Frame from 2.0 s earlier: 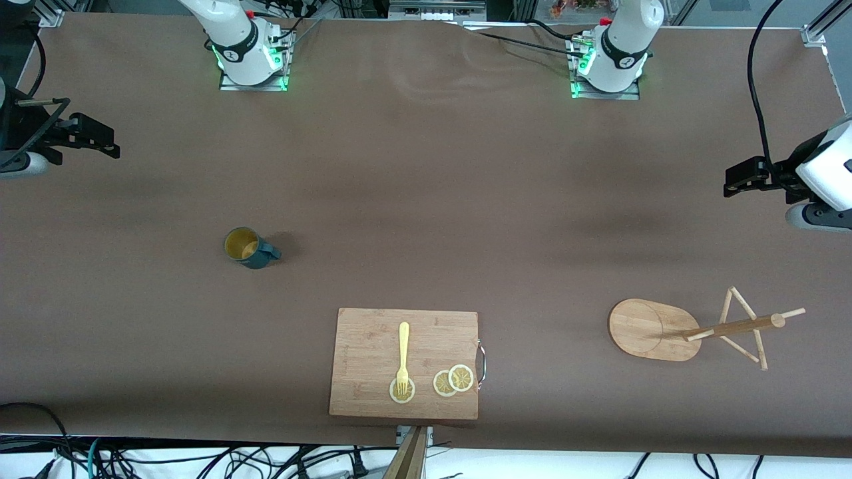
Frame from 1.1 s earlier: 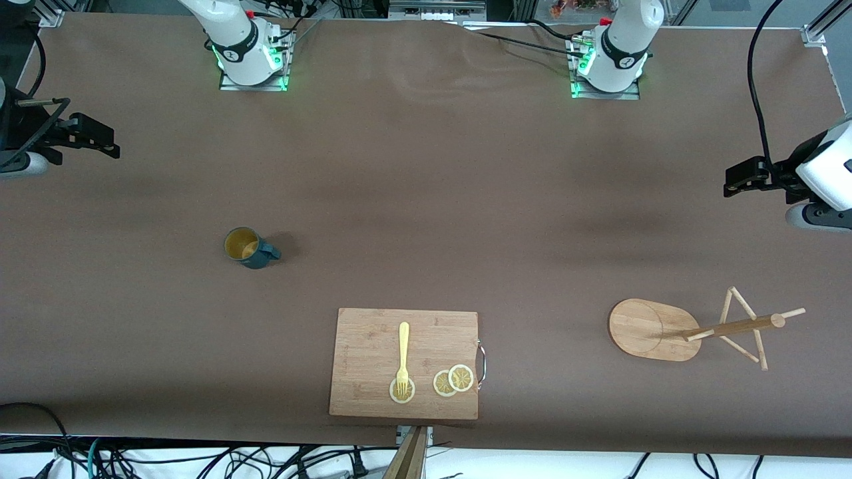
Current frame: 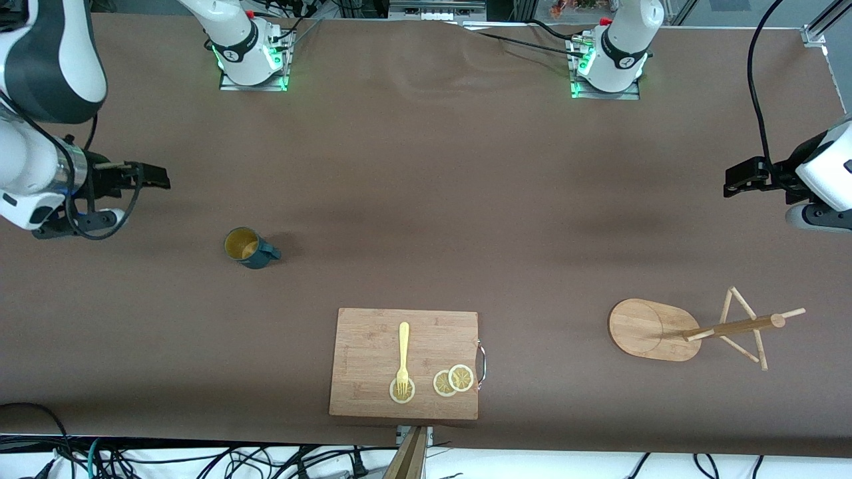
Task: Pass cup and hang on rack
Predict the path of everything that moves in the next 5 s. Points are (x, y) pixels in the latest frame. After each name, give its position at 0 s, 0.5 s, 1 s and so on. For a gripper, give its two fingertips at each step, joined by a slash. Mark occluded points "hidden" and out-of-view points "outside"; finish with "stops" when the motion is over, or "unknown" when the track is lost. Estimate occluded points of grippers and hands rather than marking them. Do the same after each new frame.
teal mug with yellow interior: (249, 247) (249, 247) (249, 247) (249, 248) (249, 250) (250, 252) (251, 250) (255, 229) (330, 202) (411, 195) (447, 201)
robot's left gripper: (727, 191)/(784, 197) (727, 192)/(783, 197) (727, 192)/(783, 198) (727, 192)/(783, 198) (727, 192)/(783, 198) (725, 193)/(782, 199) (724, 194)/(780, 200) (721, 194)/(777, 200) (702, 192)/(757, 200) (709, 193)/(765, 200) (699, 188)/(753, 202)
robot's right gripper: (120, 192)/(165, 184) (147, 245)/(192, 235) (185, 274)/(225, 264) (208, 257)/(244, 246) (220, 261)/(243, 252) (229, 260)/(231, 259) (223, 260)/(225, 259) (217, 238)/(219, 237) (299, 204)/(301, 203) (394, 193)/(396, 193) (432, 204)/(434, 204)

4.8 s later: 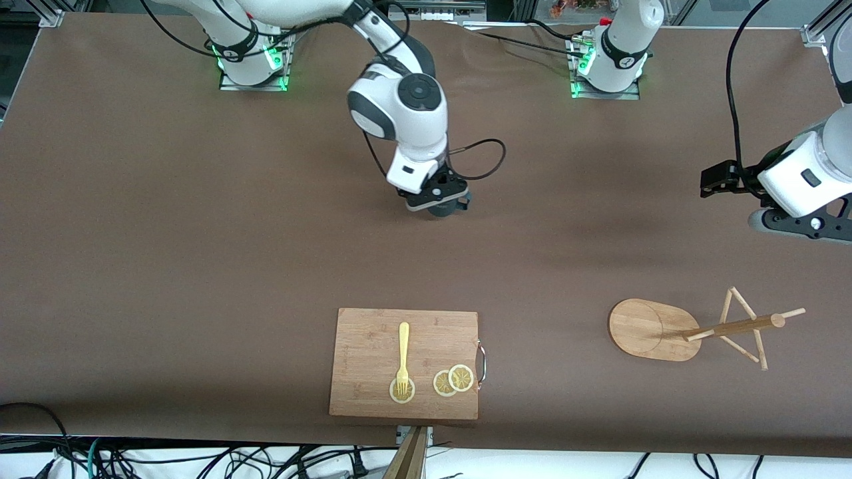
robot's left gripper: (704, 191)/(758, 200) (695, 179)/(739, 207) (645, 165)/(665, 207) (580, 194)/(587, 236) (538, 202)/(543, 241) (516, 197)/(520, 235) (500, 192)/(505, 226) (485, 193)/(492, 225) (473, 186)/(479, 218) (465, 183)/(472, 215) (464, 188)/(469, 213)
robot's right gripper: (425, 202)/(427, 202) (435, 212)/(445, 208) (409, 223)/(444, 213) (307, 229)/(354, 225) (196, 230)/(245, 224) (105, 192)/(153, 190) (63, 195)/(119, 194) (68, 206)/(122, 202) (70, 171)/(122, 165) (74, 173)/(125, 166) (77, 173)/(129, 166)

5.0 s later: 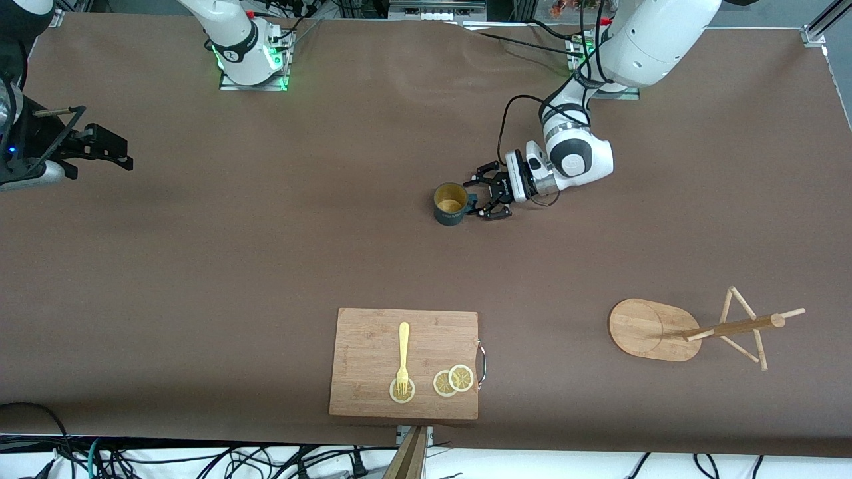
teal mug with yellow interior: (453, 205) (450, 204) (455, 214) (489, 216) (559, 207) (616, 211) (658, 231) (700, 251) (713, 271) (721, 288) (728, 293)
robot's left gripper: (464, 188)/(469, 213) (463, 198)/(465, 206) (462, 208)/(464, 215) (486, 195)/(488, 203) (571, 181)/(570, 189) (638, 177)/(635, 183) (672, 197)/(666, 201) (706, 218)/(699, 220) (719, 240)/(711, 242) (725, 258)/(717, 259) (736, 262)/(727, 263)

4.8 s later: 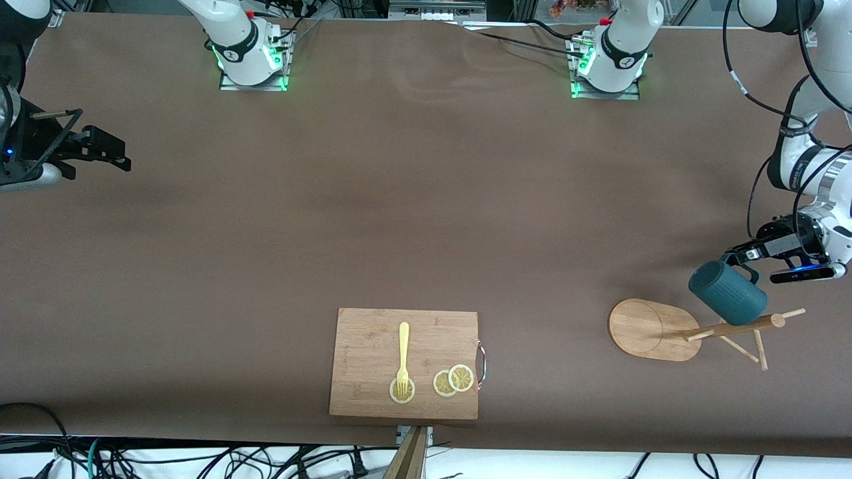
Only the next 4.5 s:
robot's left gripper: (734, 260)/(725, 262) (733, 264)/(723, 266) (735, 264)/(721, 266) (737, 238)/(700, 244) (713, 192)/(691, 199) (713, 176)/(709, 186) (724, 187)/(749, 198) (738, 201)/(783, 215) (773, 185)/(830, 194) (738, 177)/(794, 180)

